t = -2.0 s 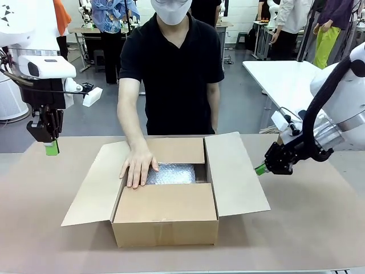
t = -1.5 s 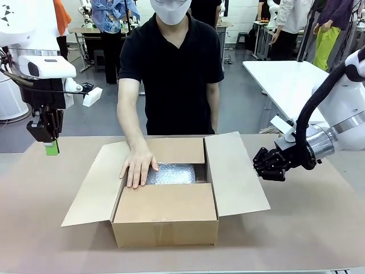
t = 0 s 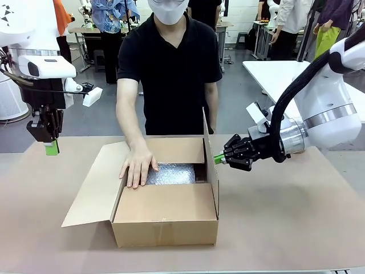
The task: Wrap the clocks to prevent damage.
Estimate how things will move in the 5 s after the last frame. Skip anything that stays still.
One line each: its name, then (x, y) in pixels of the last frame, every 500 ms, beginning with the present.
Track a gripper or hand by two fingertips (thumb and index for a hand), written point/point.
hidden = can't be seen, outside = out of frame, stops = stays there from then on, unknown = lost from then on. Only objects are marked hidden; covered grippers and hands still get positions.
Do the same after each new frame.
brown packing tape roll: (291, 143) (291, 143) (291, 143) (291, 143) (291, 143) (291, 143) (291, 143) (291, 143) (291, 143) (277, 135) (263, 127)
hand on the left: (157, 170)/(143, 185) (157, 170)/(143, 185) (158, 158)/(146, 172) (160, 129)/(154, 138) (161, 122)/(159, 128) (154, 138)/(152, 143) (152, 140)/(150, 147) (152, 142)/(150, 149) (158, 140)/(156, 147) stops
hand on the right: (212, 130)/(213, 137) (210, 130)/(212, 136) (211, 130)/(213, 137) (212, 132)/(214, 139) (213, 133)/(215, 140) (232, 130)/(237, 135) (256, 126)/(264, 129) (275, 124)/(286, 127) (277, 131)/(286, 137) (265, 125)/(273, 133) (254, 119)/(260, 129)
robot's left gripper: (54, 155)/(54, 155) (54, 155)/(54, 155) (54, 155)/(54, 155) (54, 155)/(54, 155) (54, 155)/(54, 155) (54, 155)/(54, 155) (54, 155)/(54, 155) (62, 146)/(62, 145) (48, 151)/(48, 151) stops
robot's right gripper: (212, 161)/(212, 161) (205, 163)/(205, 163) (201, 169)/(201, 170) stops

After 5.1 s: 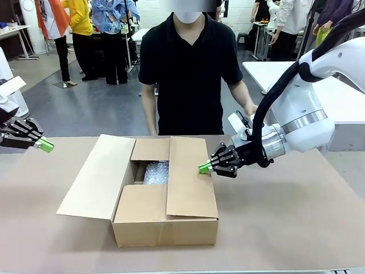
brown packing tape roll: (260, 126) (203, 118) (190, 116) (190, 120) (194, 116) (192, 120) (190, 118) (189, 117) (189, 115) stops
hand on the left: (157, 140)/(155, 147) (184, 114)/(188, 128) (180, 110)/(179, 124) (185, 109)/(178, 123) (186, 106)/(186, 116) (187, 118)/(185, 121) (186, 117)/(182, 120) (186, 119)/(181, 122) (187, 118)/(182, 121) (185, 115)/(182, 119) (186, 109)/(183, 113)
hand on the right: (252, 118)/(258, 128) (208, 112)/(204, 122) (201, 108)/(202, 124) (197, 108)/(199, 119) (193, 102)/(200, 115) (190, 107)/(196, 118) (191, 104)/(194, 116) (190, 103)/(196, 115) (191, 100)/(195, 113) stops
robot's left gripper: (52, 150)/(52, 150) (65, 166)/(65, 166) (75, 177)/(75, 177) (82, 181)/(82, 181) (94, 181)/(94, 181) (105, 176)/(106, 176) (113, 174)/(113, 174) (122, 174)/(122, 174) (130, 176)/(130, 176) (133, 176)/(133, 176) (134, 172)/(134, 172)

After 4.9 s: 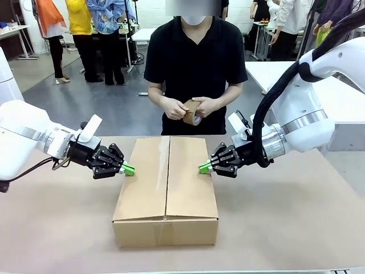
brown packing tape roll: (192, 113) (182, 115) (175, 119) (175, 122) (177, 122) (175, 123) (168, 119) (163, 124) (164, 154) (165, 155) (165, 157)
hand on the left: (188, 109)/(185, 113) (179, 109)/(175, 114) (169, 103)/(166, 108) (165, 87)/(163, 92) (173, 103)/(175, 104) (171, 103)/(173, 108) (164, 104)/(165, 111) (159, 148)/(160, 159) (164, 205)/(165, 214) (164, 216)/(167, 224) (171, 214)/(169, 227)
hand on the right: (193, 99)/(196, 111) (182, 101)/(187, 112) (172, 104)/(180, 115) (174, 107)/(181, 116) (176, 107)/(182, 117) (175, 111)/(181, 119) (167, 103)/(174, 115) (160, 109)/(172, 120) (163, 146)/(176, 151) (160, 138)/(174, 146) (162, 138)/(174, 148)

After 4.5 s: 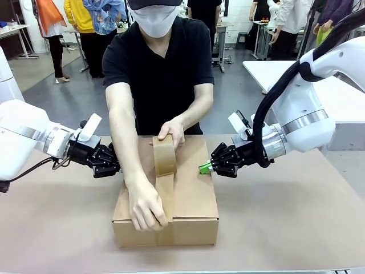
brown packing tape roll: (165, 155) (165, 157) (165, 159) (167, 150) (168, 138) (170, 126) (169, 129) (169, 135) (170, 137) (195, 132) (255, 128)
hand on the left: (164, 216)/(167, 224) (171, 214)/(169, 227) (179, 213)/(172, 230) (181, 212)/(172, 230) (182, 212)/(173, 231) (182, 212)/(173, 231) (182, 212)/(173, 231) (185, 200)/(174, 222) (178, 159)/(177, 174) (172, 138)/(178, 146) (171, 138)/(178, 144)
hand on the right: (160, 138)/(174, 146) (162, 138)/(174, 148) (165, 138)/(175, 151) (166, 129)/(175, 143) (167, 119)/(176, 132) (168, 108)/(176, 120) (168, 118)/(175, 125) (169, 130)/(176, 133) (170, 134)/(177, 136) (193, 126)/(200, 131) (250, 120)/(258, 125)

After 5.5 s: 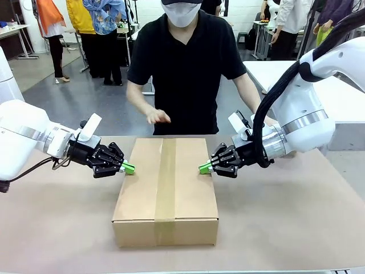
cardboard box: (165, 191) (165, 191) (165, 191) (165, 191) (166, 184) (167, 168) (177, 148) (222, 118) (267, 87) (291, 81) (308, 87)
hand on the left: (170, 121)/(163, 120) (149, 137)/(147, 144) (142, 137)/(140, 144) (145, 129)/(142, 134) (148, 120)/(143, 126) (149, 115)/(139, 125) (157, 108)/(146, 121) (195, 94)/(193, 105) (233, 80)/(241, 90) (266, 80)/(276, 88) (293, 82)/(299, 90)
hand on the right: (274, 131)/(284, 135) (245, 130)/(252, 136) (218, 134)/(221, 141) (206, 125)/(208, 130) (201, 116)/(205, 122) (202, 114)/(209, 124) (206, 109)/(214, 121) (221, 90)/(228, 96) (237, 72)/(242, 72) (254, 69)/(259, 68) (275, 71)/(280, 70)
robot's left gripper: (135, 171)/(135, 171) (135, 171)/(135, 171) (119, 162)/(119, 162) (75, 131)/(75, 131) (72, 130)/(72, 130) (72, 130)/(72, 130) (72, 130)/(72, 130) (66, 135)/(76, 124) (69, 123)/(75, 114) (55, 119)/(69, 105) (44, 118)/(59, 104)
robot's right gripper: (200, 171)/(200, 171) (200, 171)/(200, 171) (215, 154)/(215, 154) (262, 119)/(262, 119) (265, 120)/(265, 121) (265, 119)/(265, 119) (265, 119)/(265, 119) (265, 113)/(268, 124) (267, 104)/(269, 111) (268, 106)/(276, 117) (276, 106)/(286, 116)

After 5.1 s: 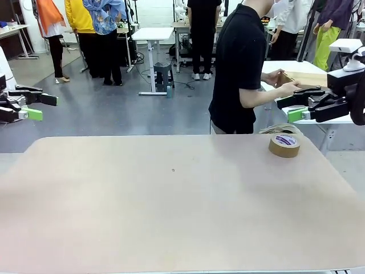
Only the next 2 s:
hand on the left: (299, 83)/(303, 90) (297, 94)/(304, 100) (297, 100)/(305, 105) stops
hand on the right: (279, 72)/(284, 71) (279, 77)/(283, 75) stops

